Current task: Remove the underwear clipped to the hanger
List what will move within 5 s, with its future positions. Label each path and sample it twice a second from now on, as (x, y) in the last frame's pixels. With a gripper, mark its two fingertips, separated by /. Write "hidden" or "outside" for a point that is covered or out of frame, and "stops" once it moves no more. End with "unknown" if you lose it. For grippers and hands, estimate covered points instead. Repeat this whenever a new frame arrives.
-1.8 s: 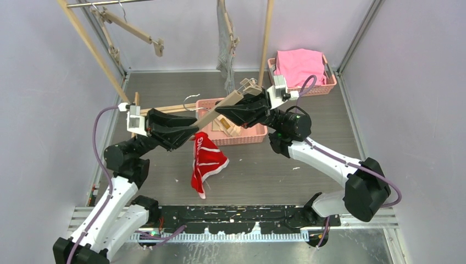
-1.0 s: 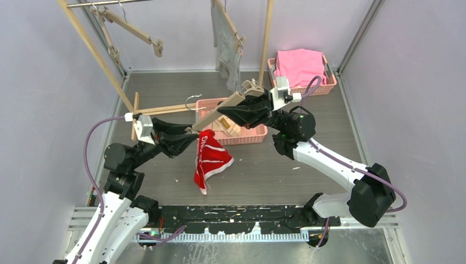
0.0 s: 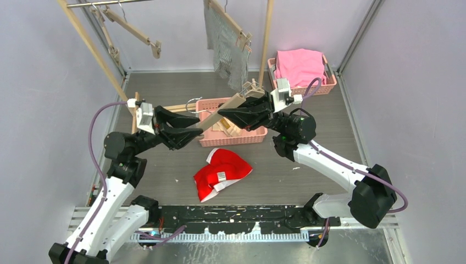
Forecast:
red underwear: (221, 174) (221, 174) (221, 174) (221, 174) (221, 174) (221, 174) (219, 173) (223, 128) (227, 111) (229, 117) (227, 120)
wooden clip hanger: (222, 112) (222, 110) (214, 106) (187, 100) (168, 105) (162, 104) (167, 92) (175, 61) (172, 40) (159, 25) (158, 20)
robot's left gripper: (199, 119)/(201, 129) (202, 128)/(202, 130) (197, 125)/(198, 127) (169, 126)/(170, 127) (150, 129)/(152, 129) (151, 127)/(153, 127) (156, 112)/(157, 112) (163, 79)/(164, 79) (168, 57)/(169, 57) (157, 48)/(158, 47) (160, 39)/(161, 39)
robot's right gripper: (219, 109)/(219, 106) (218, 109)/(218, 106) (217, 119)/(217, 92) (205, 127)/(215, 107) (209, 176)/(223, 159) (206, 184)/(220, 168) (215, 174)/(215, 174) (218, 108)/(219, 107) (233, 89)/(234, 88) (224, 95)/(234, 90) (223, 115)/(232, 111)

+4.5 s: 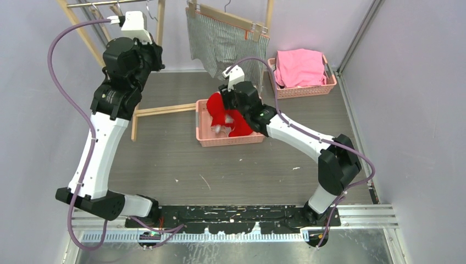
wooden clip hanger: (159, 25) (158, 20) (157, 19) (156, 23) (155, 26) (156, 28) (155, 28) (157, 28) (154, 28) (151, 28) (149, 29)
robot's left gripper: (157, 47)/(158, 47) (160, 39)/(161, 39) (158, 39)/(159, 39) (156, 41)/(158, 41) (133, 39)/(163, 38) (110, 59)/(143, 59) (144, 72)/(169, 81) (176, 71)/(196, 81) (200, 64)/(225, 77) (190, 45)/(219, 55) (192, 29)/(223, 36)
robot's right gripper: (224, 95)/(234, 91) (223, 115)/(232, 111) (219, 123)/(227, 119) (214, 128)/(225, 120) (213, 133)/(231, 122) (212, 131)/(231, 119) (230, 110)/(254, 102) (259, 89)/(280, 87) (282, 69)/(294, 71) (267, 62)/(276, 62) (245, 69)/(252, 68)

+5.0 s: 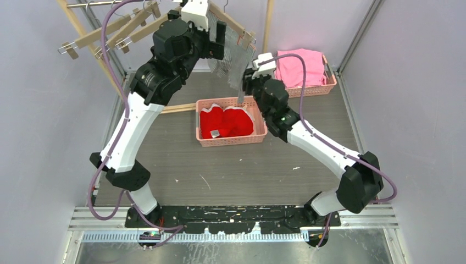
grey striped underwear: (229, 53) (221, 62) (223, 59) (226, 56) (228, 56) (226, 54) (225, 53) (222, 58) (220, 58) (221, 54) (225, 51)
robot's left gripper: (192, 29)/(222, 36) (187, 17)/(212, 20) (189, 14)/(213, 18) (196, 19)/(219, 22) (190, 21)/(214, 23) (183, 5)/(206, 7) (192, 12)/(215, 14) (197, 9)/(219, 14) (199, 11)/(222, 17) (203, 14)/(223, 21) (206, 19)/(223, 26)
robot's right gripper: (242, 72)/(248, 70) (232, 85)/(238, 82) (236, 92)/(242, 89) (236, 94)/(242, 91) (236, 86)/(243, 83) (233, 78)/(239, 75) (226, 82)/(232, 79) (226, 83)/(232, 80) (228, 86)/(234, 83) (229, 90)/(235, 87) (230, 91)/(236, 88)

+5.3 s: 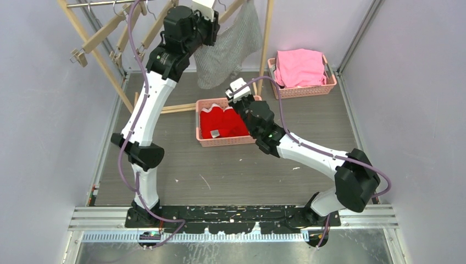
grey striped underwear: (227, 50) (240, 36) (238, 29) (228, 30) (223, 39) (214, 52) (198, 76) (201, 110) (226, 126) (237, 136) (238, 147)
wooden clip hanger: (224, 18) (221, 13) (219, 12) (214, 16) (211, 24) (200, 41) (175, 72) (179, 100) (192, 124) (200, 132) (201, 132)
robot's left gripper: (212, 22)/(218, 25) (215, 22)/(217, 23) (213, 18)/(215, 19) (203, 22)/(206, 22) (197, 28)/(200, 29) (200, 59)/(202, 60) (166, 93)/(169, 94) (171, 122)/(173, 123) (175, 139)/(177, 141) (184, 145)/(185, 147) (185, 145)/(186, 146)
robot's right gripper: (232, 90)/(238, 86) (234, 93)/(240, 89) (236, 98)/(242, 94) (237, 101)/(243, 98) (235, 103)/(241, 99) (235, 101)/(242, 97) (250, 80)/(264, 74) (237, 85)/(253, 72) (237, 104)/(246, 76) (234, 118)/(236, 89) (228, 114)/(228, 100)

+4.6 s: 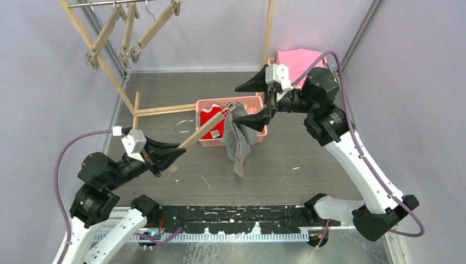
grey striped underwear: (239, 136) (238, 149) (241, 161) (245, 166) (242, 167) (236, 167) (233, 167) (224, 146) (232, 106) (236, 111) (238, 117)
wooden clip hanger: (200, 132) (201, 132) (200, 128) (189, 118) (174, 112) (163, 111) (161, 107) (165, 104) (170, 103) (175, 87) (178, 63)
robot's left gripper: (184, 145)/(185, 147) (185, 145)/(187, 147) (186, 142)/(187, 144) (176, 132)/(178, 133) (158, 127)/(160, 128) (152, 127)/(155, 127) (154, 124)/(157, 125) (158, 119)/(161, 120) (162, 117)/(165, 118) (167, 110)/(169, 110) (168, 71)/(171, 71)
robot's right gripper: (233, 118)/(235, 89) (228, 112)/(227, 102) (228, 116)/(227, 97) (224, 127)/(235, 111) (223, 175)/(234, 161) (226, 182)/(236, 171) (228, 176)/(228, 176) (227, 125)/(228, 125) (235, 86)/(235, 86) (235, 89)/(236, 88) (223, 111)/(234, 105)

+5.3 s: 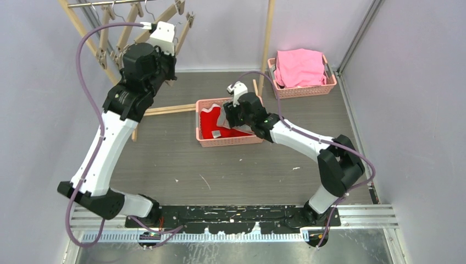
wooden clip hanger: (179, 46) (170, 26) (162, 19) (164, 16) (167, 22) (169, 21) (170, 22) (168, 25) stops
robot's left gripper: (171, 58)/(174, 58) (162, 41)/(164, 41) (153, 26)/(155, 26) (159, 26)/(161, 26) (163, 33)/(166, 33) (162, 28)/(165, 28) (168, 32)/(170, 32) (161, 37)/(174, 41) (140, 32)/(161, 37) (122, 52)/(142, 55) (134, 101)/(151, 102)
robot's right gripper: (227, 117)/(239, 111) (231, 121)/(242, 115) (228, 126)/(239, 120) (230, 127)/(241, 121) (231, 127)/(242, 121) (231, 127)/(242, 121) (231, 126)/(242, 119) (228, 128)/(240, 120) (230, 125)/(243, 117) (241, 114)/(261, 107) (261, 118)/(285, 115)

